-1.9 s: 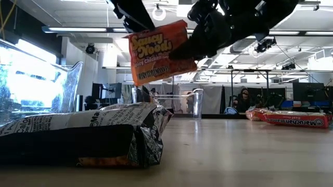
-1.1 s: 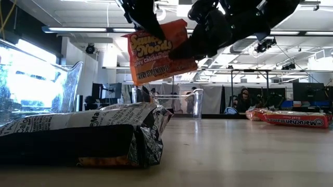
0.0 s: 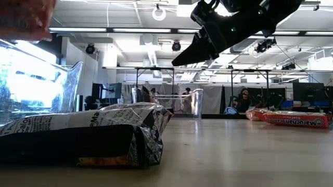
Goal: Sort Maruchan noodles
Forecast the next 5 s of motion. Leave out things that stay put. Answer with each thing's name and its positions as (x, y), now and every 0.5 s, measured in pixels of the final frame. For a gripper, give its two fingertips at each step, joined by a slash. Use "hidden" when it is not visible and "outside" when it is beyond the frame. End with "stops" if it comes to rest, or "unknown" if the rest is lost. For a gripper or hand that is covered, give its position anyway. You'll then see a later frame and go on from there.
orange Saucy Noods packet: (22, 11) (10, 24) (3, 34) (2, 48) (2, 74) hidden hidden hidden hidden (0, 101) (4, 99)
clear plastic bin: (31, 91) (32, 90) (32, 90) (31, 90) (30, 90) (21, 89) (18, 88) (18, 88) (18, 88) (24, 89) (28, 90)
robot's left gripper: outside outside outside outside outside outside outside outside outside (38, 77)/(38, 77) (55, 56)/(55, 56)
robot's right gripper: (173, 63)/(174, 64) (174, 61)/(174, 62) (174, 61)/(174, 62) (174, 62)/(174, 62) (174, 62)/(174, 63) (175, 64)/(175, 64) (175, 64)/(175, 65) (176, 66)/(176, 66) (178, 68)/(177, 68) (178, 68)/(177, 68) (180, 70)/(178, 71)

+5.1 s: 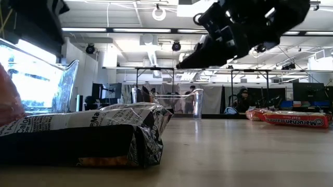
black Fire Noodle packet: hidden hidden hidden hidden hidden hidden hidden (152, 115) (166, 112) (173, 105) (174, 102)
robot's left gripper: (64, 45)/(64, 45) (100, 55)/(100, 55) (97, 91)/(95, 92) (108, 114)/(104, 119) (120, 113)/(119, 114) (144, 87)/(144, 87) (120, 106)/(121, 106) (129, 118)/(132, 118) (146, 112)/(146, 112) (166, 87)/(166, 87) (171, 81)/(171, 81)
robot's right gripper: (180, 66)/(177, 67) (184, 66)/(183, 66) (183, 73)/(183, 73) (182, 73)/(182, 73) (183, 79)/(183, 79) (179, 76)/(180, 76) (179, 78)/(181, 76) (179, 78)/(181, 76) (180, 81)/(182, 79) (186, 93)/(187, 88) (178, 102)/(179, 97)

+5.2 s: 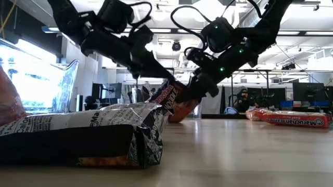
black Fire Noodle packet: (174, 101) (168, 90) (163, 79) (159, 71) (158, 64) (159, 54) (163, 74) (163, 84) (160, 89) (165, 95) (177, 110)
robot's left gripper: (171, 77)/(171, 77) (145, 61)/(146, 60) (155, 63)/(157, 58) (158, 69)/(159, 63) (158, 53)/(158, 51) (156, 49)/(157, 48) (160, 73)/(161, 72) (161, 81)/(163, 80) (159, 83)/(160, 82) (159, 85)/(162, 84) (160, 83)/(164, 81)
robot's right gripper: (177, 100)/(177, 99) (172, 81)/(171, 82) (170, 73)/(169, 75) (168, 67)/(167, 69) (172, 53)/(172, 56) (200, 60)/(202, 61) (200, 61)/(200, 61) (200, 60)/(200, 60) (200, 60)/(200, 61) (200, 60)/(200, 61) (202, 63)/(202, 63)

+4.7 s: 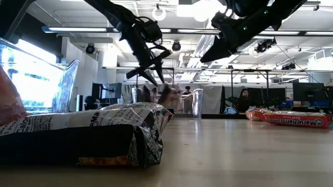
black Fire Noodle packet: (169, 98) (180, 114) (180, 113) (180, 113) (180, 113) (180, 113) (180, 113) (180, 113) (180, 113) (179, 112) (177, 109)
robot's left gripper: (158, 86)/(163, 83) (168, 72)/(169, 71) (178, 69)/(178, 69) (157, 43)/(157, 43) (146, 49)/(146, 49) stops
robot's right gripper: (201, 61)/(201, 61) (202, 63)/(202, 63) (204, 65)/(204, 66) (189, 68)/(190, 69) (172, 91)/(180, 92) (176, 108)/(184, 108) (180, 109)/(180, 109) (178, 98)/(178, 99) (177, 107)/(186, 107) (181, 112)/(184, 112) (179, 108)/(179, 108)

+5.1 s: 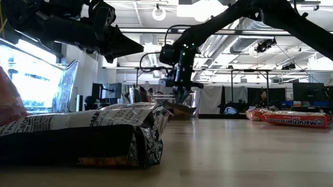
black Fire Noodle packet: (177, 109) (182, 101) (187, 93) (186, 95) (184, 100) (181, 105) (177, 113) (176, 115) (174, 115) (172, 113) (168, 108)
robot's left gripper: (144, 49)/(144, 49) (144, 48)/(144, 48) (144, 47)/(144, 47) (143, 46)/(144, 46) (146, 60)/(147, 59) (161, 54)/(161, 51) (159, 56)/(160, 54) (168, 83)/(172, 86) (162, 108)/(163, 117) (163, 111)/(163, 112) (161, 103)/(161, 103)
robot's right gripper: (178, 105)/(178, 105) (174, 90)/(174, 90) (182, 59)/(182, 59) (198, 71)/(198, 71) (206, 94)/(209, 96) (199, 103)/(204, 108) (190, 104)/(190, 105) (187, 100)/(187, 101) (190, 89)/(191, 93) (194, 92)/(199, 103) (181, 93)/(185, 108)

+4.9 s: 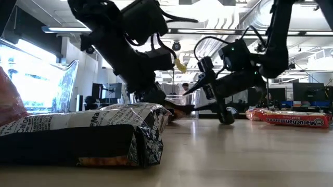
black Fire Noodle packet: (169, 110) (165, 99) (159, 82) (153, 71) (146, 64) (138, 55) (131, 53) (130, 54) (149, 61) (166, 78) (165, 85)
robot's left gripper: (162, 106)/(162, 106) (160, 87)/(160, 87) (159, 66)/(159, 66) (153, 49)/(153, 49) (153, 47)/(153, 47) (142, 52)/(142, 52) (126, 59)/(126, 59) (121, 49)/(123, 50) (116, 42)/(117, 41) (118, 36)/(119, 35) (118, 42)/(120, 40)
robot's right gripper: (183, 96)/(189, 110) (181, 91)/(185, 105) (176, 73)/(178, 87) (165, 55)/(165, 69) (156, 49)/(155, 63) (151, 47)/(151, 53) (138, 43)/(137, 48) (135, 46)/(136, 50) (156, 55)/(158, 57) (164, 77)/(167, 78) (165, 87)/(168, 88)

